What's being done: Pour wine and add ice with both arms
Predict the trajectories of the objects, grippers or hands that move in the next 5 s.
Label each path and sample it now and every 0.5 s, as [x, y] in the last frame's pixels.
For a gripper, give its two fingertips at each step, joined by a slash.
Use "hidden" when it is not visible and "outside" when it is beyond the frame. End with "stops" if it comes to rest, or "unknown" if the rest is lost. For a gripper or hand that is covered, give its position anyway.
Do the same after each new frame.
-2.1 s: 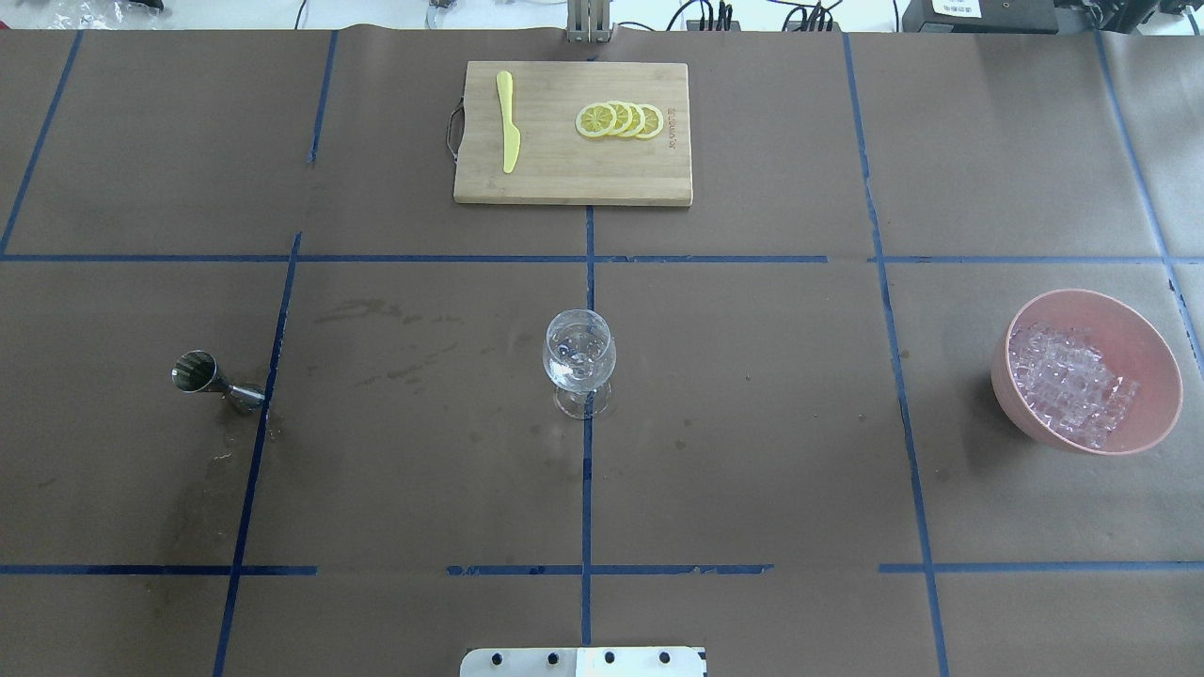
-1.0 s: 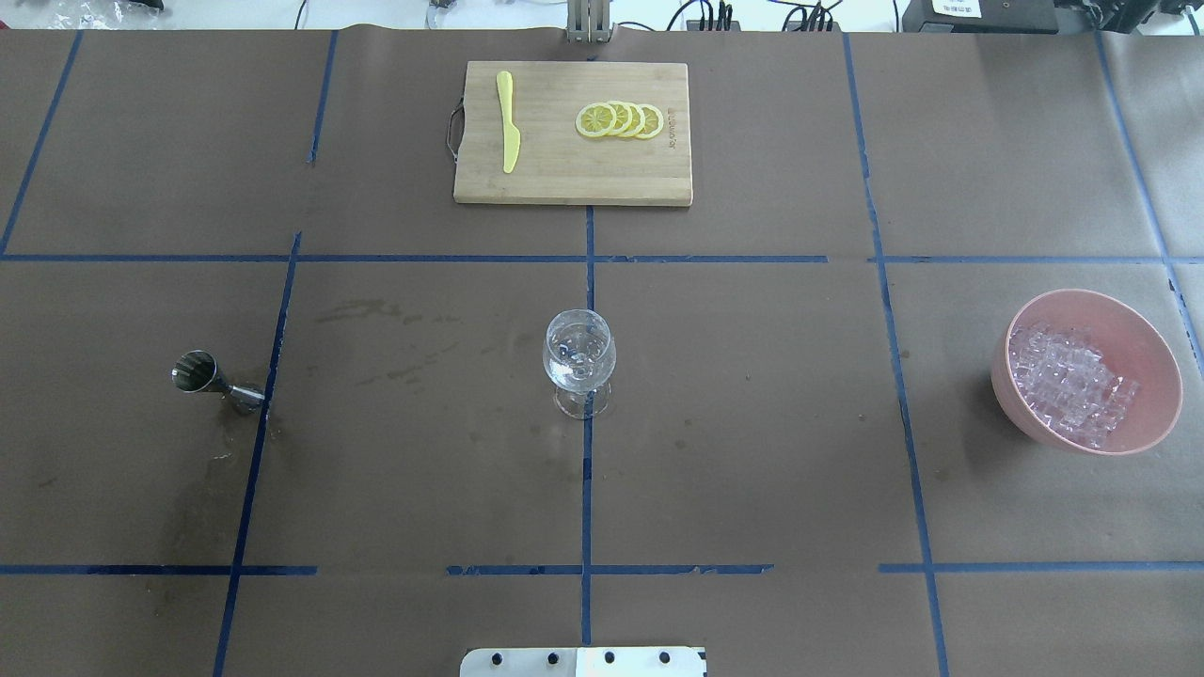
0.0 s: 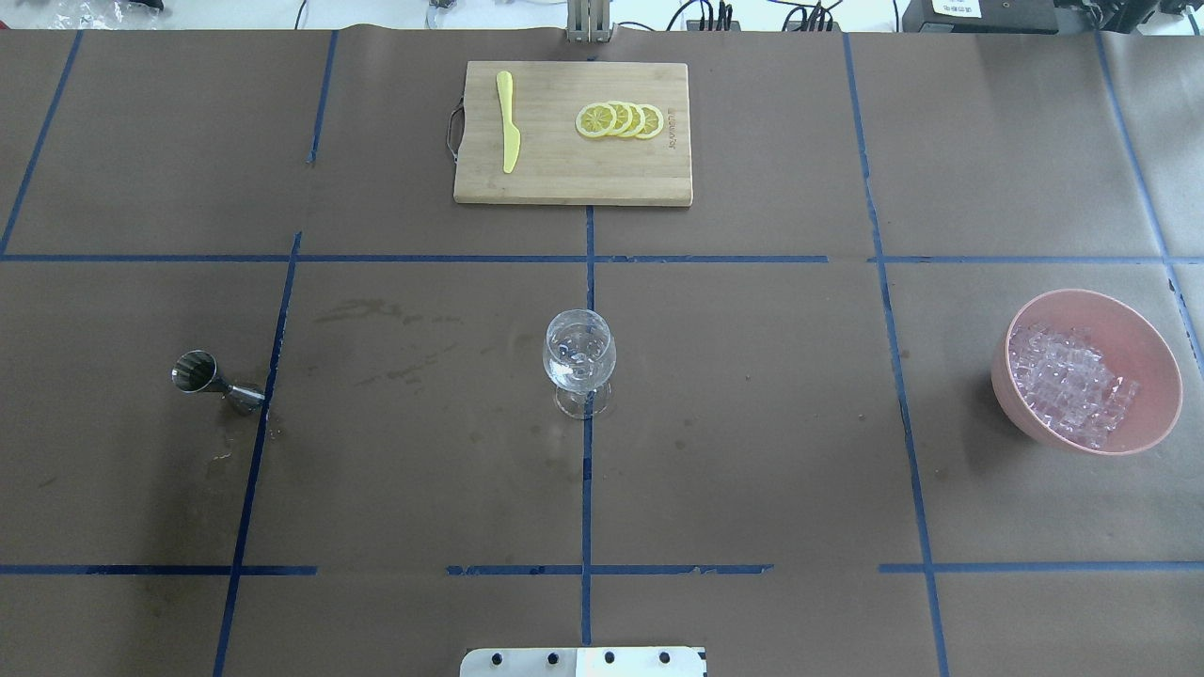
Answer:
robot's left gripper: outside outside [12, 186]/[75, 216] [89, 249]/[160, 269] [129, 312]/[206, 329] [156, 353]/[232, 367] [180, 372]/[252, 383] [191, 381]/[260, 390] [211, 377]/[248, 382] [219, 376]/[240, 379] [218, 372]/[235, 374]

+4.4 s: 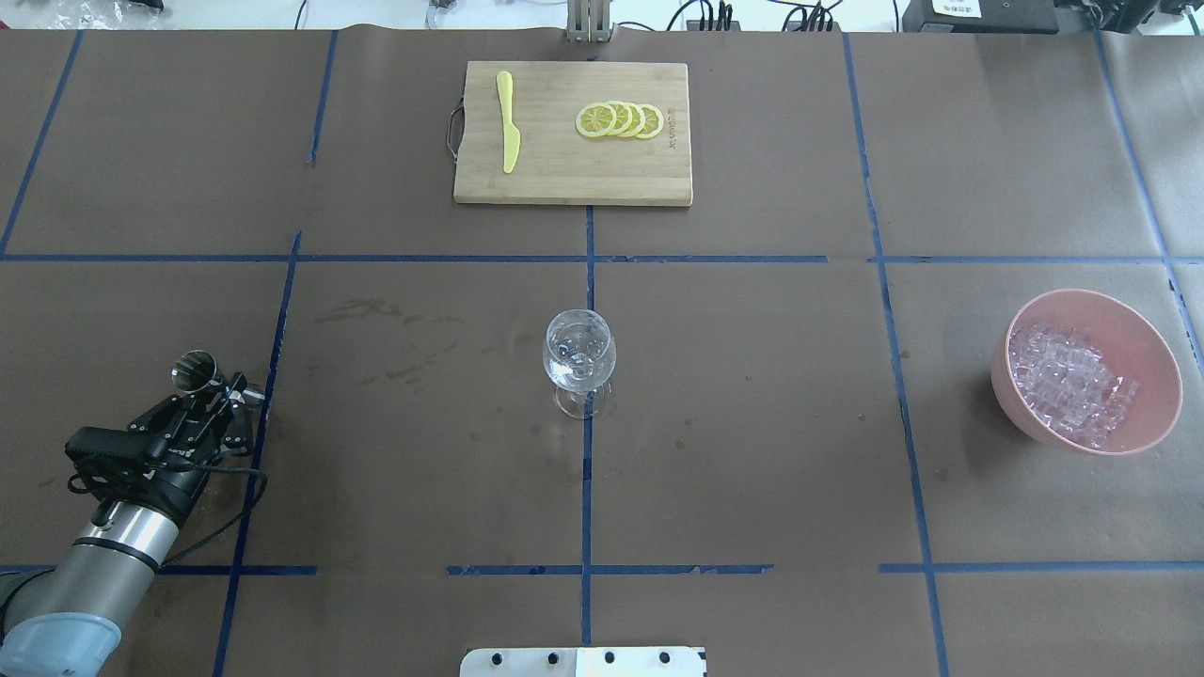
steel jigger: [218, 384] [217, 374] [216, 364] [221, 351] [266, 325] [347, 305] [427, 299] [506, 294] [518, 292] stops
robot's left gripper: [220, 377]/[240, 379] [220, 374]/[236, 376] [219, 364]/[235, 366] [224, 343]/[242, 349] [279, 315]/[296, 322] [354, 299]/[371, 307] [441, 289]/[458, 297] [495, 287]/[511, 297] [502, 282]/[516, 294] [508, 275]/[520, 288] [508, 272]/[518, 285]

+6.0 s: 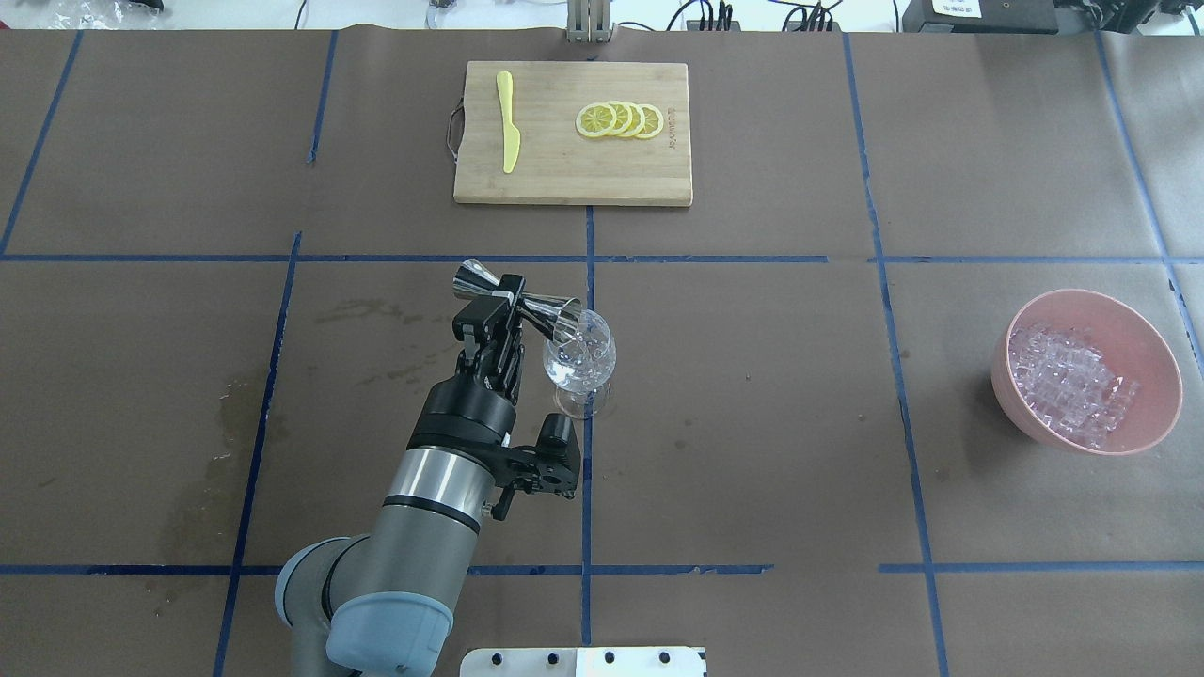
steel jigger: [517, 301] [519, 301] [519, 299] [514, 289] [483, 296] [372, 322] [234, 354] [190, 364] [182, 383] [168, 376] [173, 376]
robot's left gripper: [514, 281]/[518, 294] [519, 279]/[519, 292] [521, 279]/[519, 291] [515, 268]/[519, 281] [491, 270]/[500, 283] [368, 297]/[382, 311] [245, 329]/[262, 342] [181, 347]/[199, 358] [204, 384]/[218, 390] [182, 371]/[196, 375] [187, 369]/[202, 373]

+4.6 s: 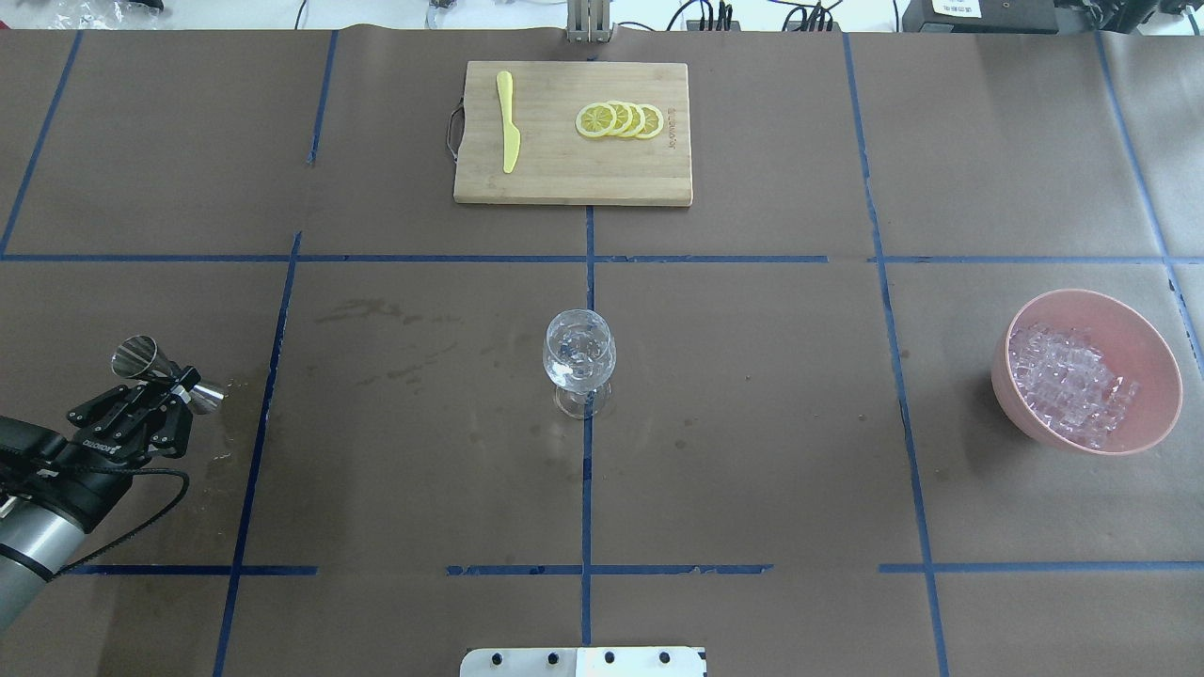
steel jigger: [166, 374] [174, 376] [186, 379] [199, 383] [208, 390] stops
robot's left gripper: [181, 370]/[196, 374] [187, 370]/[202, 374] [199, 373]/[215, 377] [209, 379]/[224, 383] [218, 386]/[233, 390] [218, 386]/[235, 391] [206, 385]/[243, 396] [182, 383]/[249, 402] [153, 362]/[224, 376] [148, 345]/[221, 359] [139, 283]/[209, 308]

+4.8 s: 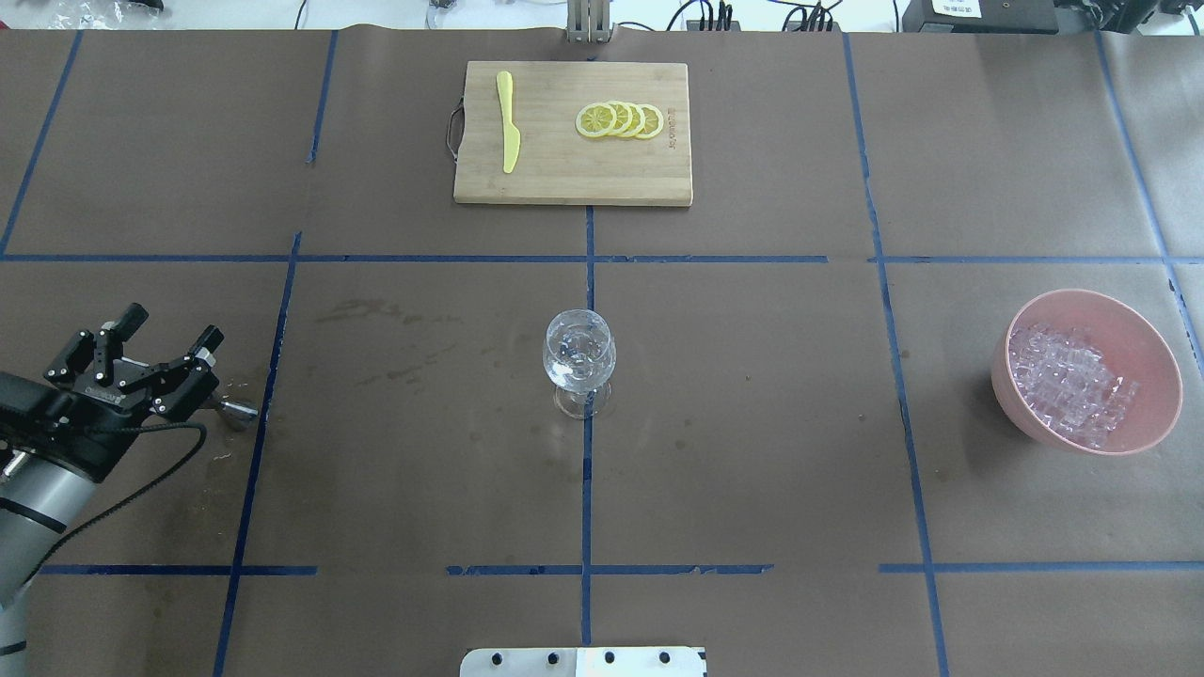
robot's left gripper: [145, 311]/[216, 332] [100, 218]/[172, 253] outside/[45, 149] outside outside outside outside outside outside outside outside
robot's right gripper: outside outside outside outside outside outside outside [1179, 305]/outside [1139, 342]/[1202, 330] [1092, 361]/[1154, 354] [1056, 371]/[1106, 367]

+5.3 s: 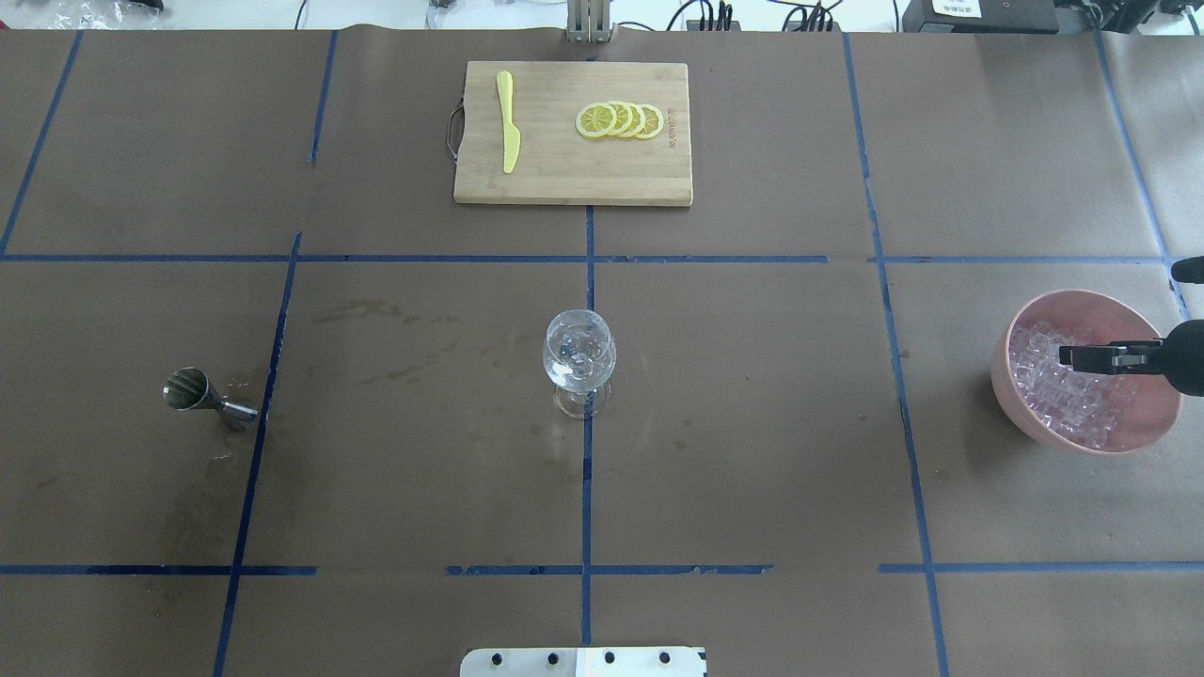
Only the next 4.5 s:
clear ice cube: [1072, 365] [1072, 365] [1072, 365] [1051, 338] [946, 265] [787, 273] [657, 288] [589, 320] [563, 341] [572, 350]
robot's right gripper: [1047, 371]/[1091, 368] [1041, 371]/[1078, 368] [1047, 371]/[1066, 369] [1034, 346]/[1053, 344] [917, 271]/[937, 269] [765, 248]/[788, 248] [631, 292]/[657, 292] [581, 325]/[608, 326] [569, 343]/[600, 343] [544, 343]/[626, 343]

